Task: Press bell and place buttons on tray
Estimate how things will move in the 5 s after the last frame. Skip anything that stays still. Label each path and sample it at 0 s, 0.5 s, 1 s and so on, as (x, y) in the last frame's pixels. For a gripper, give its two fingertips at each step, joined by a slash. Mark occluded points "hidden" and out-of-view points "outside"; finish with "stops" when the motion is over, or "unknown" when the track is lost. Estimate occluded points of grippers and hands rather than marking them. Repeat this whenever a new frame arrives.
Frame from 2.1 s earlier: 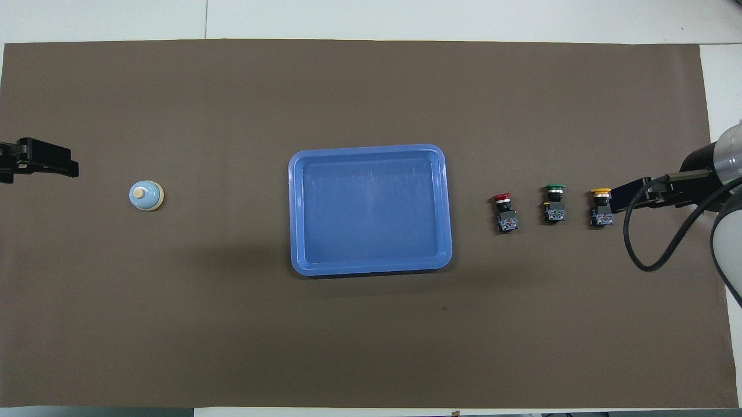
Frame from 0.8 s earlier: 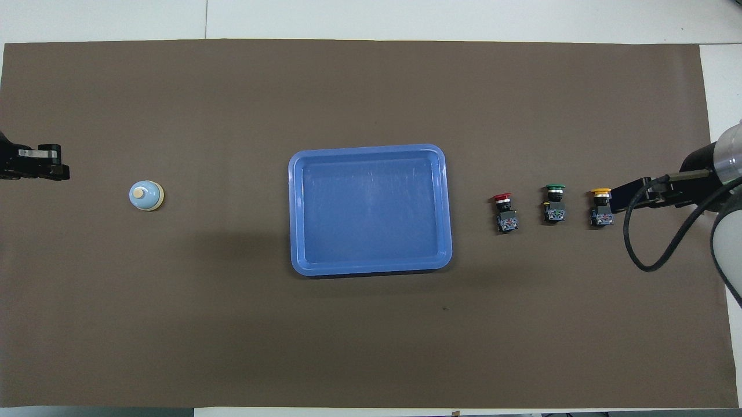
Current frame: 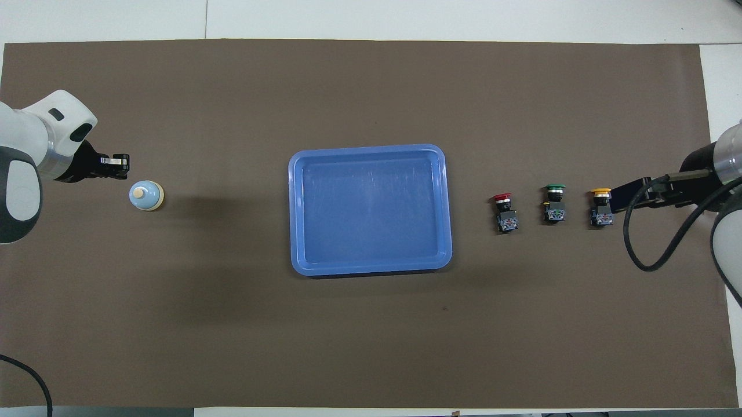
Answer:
robot's left gripper: (120, 172)/(120, 172) (130, 182)/(129, 182) (137, 195)/(136, 195) (135, 193)/(135, 193) (110, 173)/(78, 176) (88, 183)/(33, 188) (99, 195)/(44, 199) (96, 191)/(39, 194) (92, 184)/(34, 187) stops

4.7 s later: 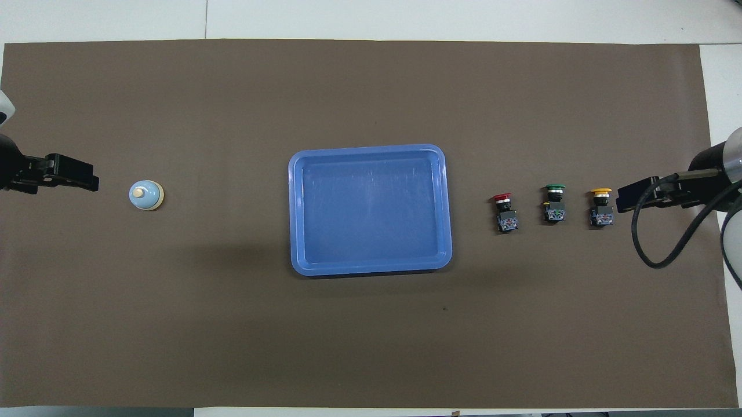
yellow push button: (601, 207) (601, 207) (601, 207) (601, 207) (604, 204) (595, 191) (526, 158) (426, 190) hidden (420, 205) (420, 205)
robot's right gripper: (682, 200)/(622, 205) (678, 194)/(624, 198) (653, 197)/(609, 198) (633, 211)/(592, 212) (624, 217)/(593, 218) (616, 208)/(598, 208) (534, 174)/(514, 173) (427, 209)/(408, 206) (430, 219)/(412, 215) (443, 219)/(404, 210) (544, 171)/(498, 168)

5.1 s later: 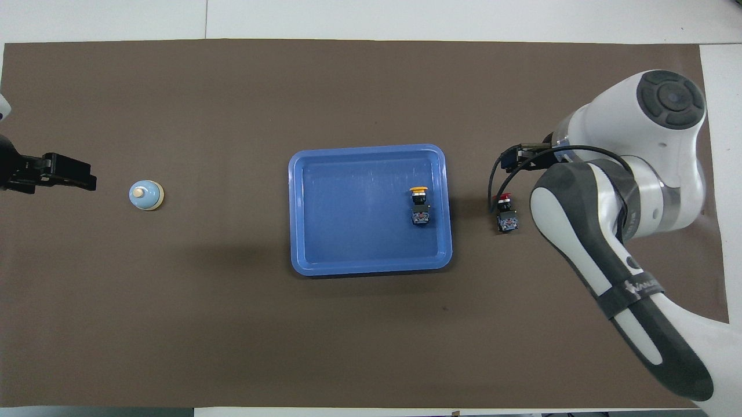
green push button: hidden hidden hidden (554, 204) hidden hidden hidden hidden hidden (379, 203) (379, 203)
robot's right gripper: (556, 169)/(510, 167) (573, 195)/(530, 193) (578, 208)/(537, 206) (567, 213)/(542, 212) (558, 197)/(540, 197) (453, 195)/(433, 196) (381, 205)/(362, 205) (389, 210)/(371, 210) (411, 207)/(369, 208) (533, 175)/(489, 182) (539, 201)/(498, 207)

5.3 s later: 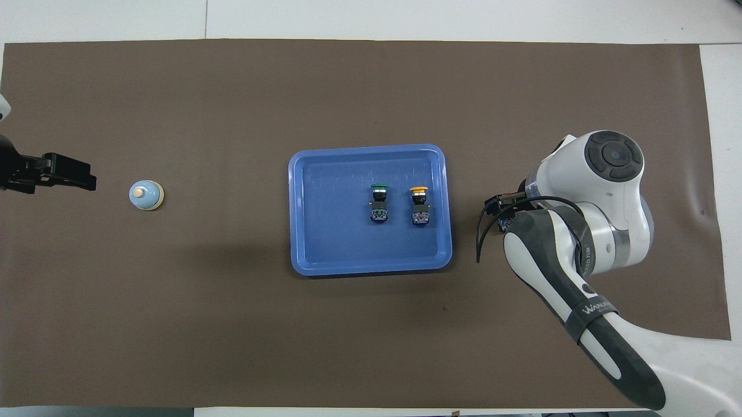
red push button: (506, 213) (506, 213) (505, 210) (460, 198) hidden hidden hidden hidden (335, 215) stops
robot's right gripper: (536, 204)/(495, 210) (524, 216)/(485, 219) (513, 217)/(495, 218) (482, 195)/(463, 197) (383, 208)/(363, 210) (346, 213)/(327, 215) (343, 217)/(326, 218) (348, 221)/(324, 223) (367, 205)/(322, 207) (504, 177)/(450, 181) (604, 206)/(546, 210)

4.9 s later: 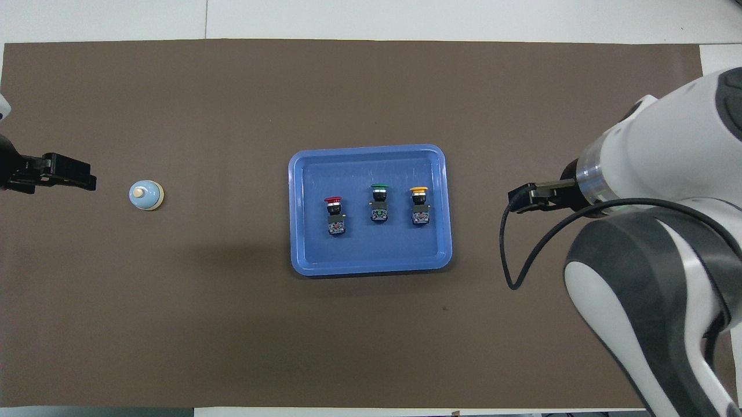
robot's left gripper: (87, 182)/(29, 186) (88, 182)/(30, 186) (87, 182)/(29, 186) (65, 169)/(27, 174) (87, 175)/(86, 175) (121, 181)/(121, 181) (133, 185)/(133, 185) (99, 168)/(83, 170) (71, 192)/(15, 199) (62, 209)/(3, 217) (56, 206)/outside
robot's right gripper: (579, 202)/(522, 206) (642, 203)/(583, 205) (662, 208)/(601, 208) (668, 207)/(607, 207) stops

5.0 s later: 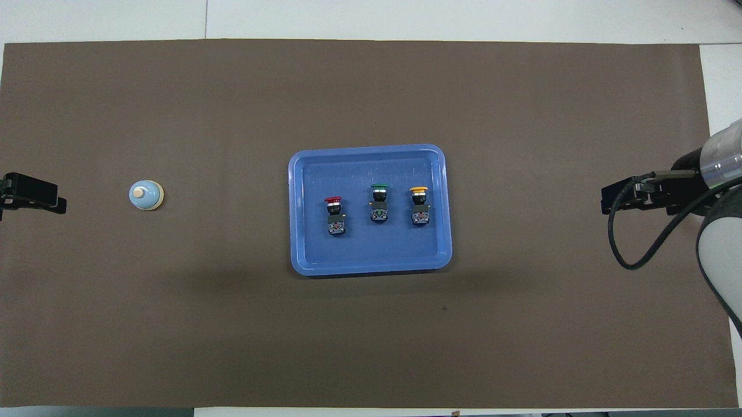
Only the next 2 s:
robot's left gripper: (56, 206)/outside (49, 200)/outside (50, 199)/outside (47, 195)/outside (48, 192)/outside

